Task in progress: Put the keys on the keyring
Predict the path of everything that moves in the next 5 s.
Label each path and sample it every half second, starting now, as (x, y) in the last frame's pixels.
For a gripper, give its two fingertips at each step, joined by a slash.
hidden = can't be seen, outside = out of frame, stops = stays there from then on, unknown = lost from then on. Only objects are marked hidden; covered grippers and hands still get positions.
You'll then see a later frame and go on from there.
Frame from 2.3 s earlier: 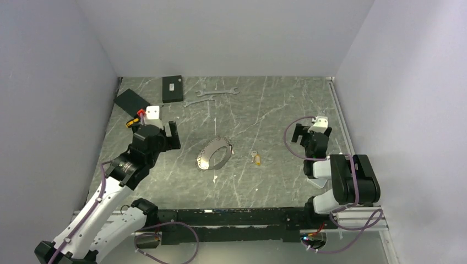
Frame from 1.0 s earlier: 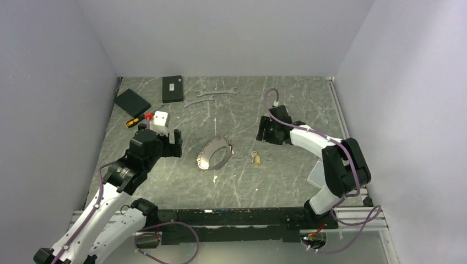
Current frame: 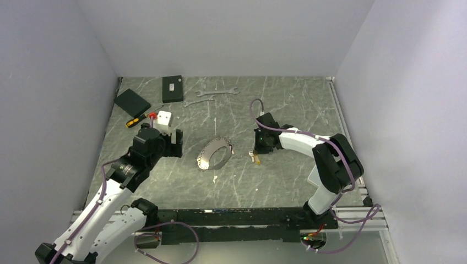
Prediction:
key with yellow tag: (255, 158) (253, 152) (250, 145) (243, 140) (230, 140) (218, 142) (216, 143) (215, 144) stops
robot's left gripper: (161, 137)/(182, 142) (163, 138)/(183, 143) (175, 131)/(192, 138) (207, 124)/(215, 134) (208, 141)/(212, 151) (213, 145)/(214, 154) (211, 143)/(213, 150) (210, 140)/(212, 145) (211, 140)/(213, 146) (213, 141)/(215, 148) (214, 140)/(215, 142)
robot's right gripper: (255, 152)/(256, 153) (256, 149)/(256, 149) (251, 139)/(251, 139) (241, 134)/(241, 134) (228, 135)/(228, 135) (216, 136)/(216, 136) (216, 136)/(216, 136) (215, 137)/(215, 137) stops

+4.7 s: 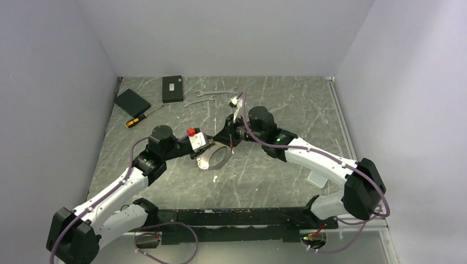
key with yellow tag: (214, 144) (217, 150) (219, 155) (221, 156) (221, 157) (221, 157) (219, 156) (218, 153) (216, 152) (213, 155) (215, 162)
robot's left gripper: (213, 138)/(215, 143) (214, 140)/(215, 143) (215, 141)/(215, 141) (208, 140)/(210, 144) (189, 132)/(200, 142) (187, 131)/(198, 141) (186, 132)/(197, 141) (188, 137)/(198, 146) (198, 143)/(204, 155) (201, 145)/(205, 155) (205, 152)/(206, 155)
robot's right gripper: (213, 138)/(213, 138) (214, 139)/(214, 139) (215, 140)/(224, 133) (220, 137)/(231, 130) (217, 154)/(227, 149) (218, 152)/(224, 148) (221, 148)/(221, 148) (222, 146)/(222, 146) (217, 145)/(217, 145) (214, 149)/(214, 149) (217, 161)/(217, 161)

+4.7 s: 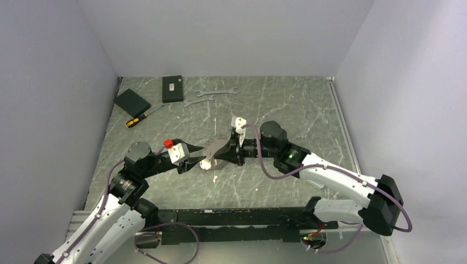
robot's left gripper: (203, 148)/(206, 156) (208, 153)/(209, 156) (212, 152)/(213, 156) (212, 151)/(213, 155) (212, 151)/(213, 156) (212, 152)/(213, 157) (211, 151)/(213, 161) (208, 149)/(211, 156) (212, 155)/(212, 155) (209, 153)/(209, 153) (208, 153)/(208, 153)

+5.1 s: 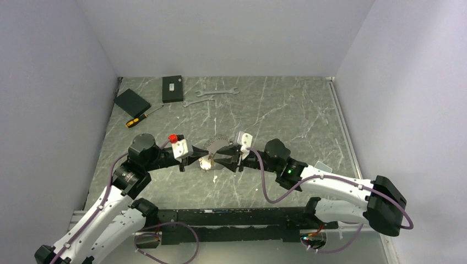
key with yellow tag: (211, 157) (201, 149) (198, 148) (194, 147) (176, 141) (170, 140) stops
robot's left gripper: (208, 152)/(208, 152) (194, 142)/(194, 142) (194, 144)/(194, 144) (194, 146)/(194, 146) (170, 138)/(170, 138) (164, 137)/(164, 137) stops
robot's right gripper: (214, 160)/(216, 152) (214, 138)/(220, 133) (205, 150)/(208, 144) (200, 146)/(203, 140) (204, 138)/(208, 135) (204, 147)/(207, 145) (204, 149)/(207, 147) (201, 148)/(206, 145) (202, 148)/(205, 146) (205, 147)/(205, 147) (208, 147)/(208, 147)

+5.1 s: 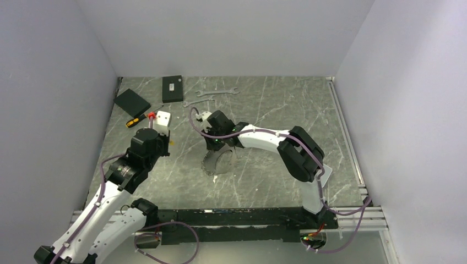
key with yellow tag: (171, 142) (179, 139) (191, 143) (201, 146) (207, 144) (206, 145) (207, 144) (207, 145) (207, 147) stops
large metal keyring plate: (218, 158) (215, 153) (209, 156) (206, 160) (206, 159) (206, 155) stops
robot's left gripper: (166, 138)/(166, 138) (174, 135)/(174, 135) (187, 139)/(187, 139) (198, 141)/(198, 141) (203, 140)/(203, 140) (204, 141)/(204, 141) (204, 141)/(204, 141) (204, 142)/(204, 142) stops

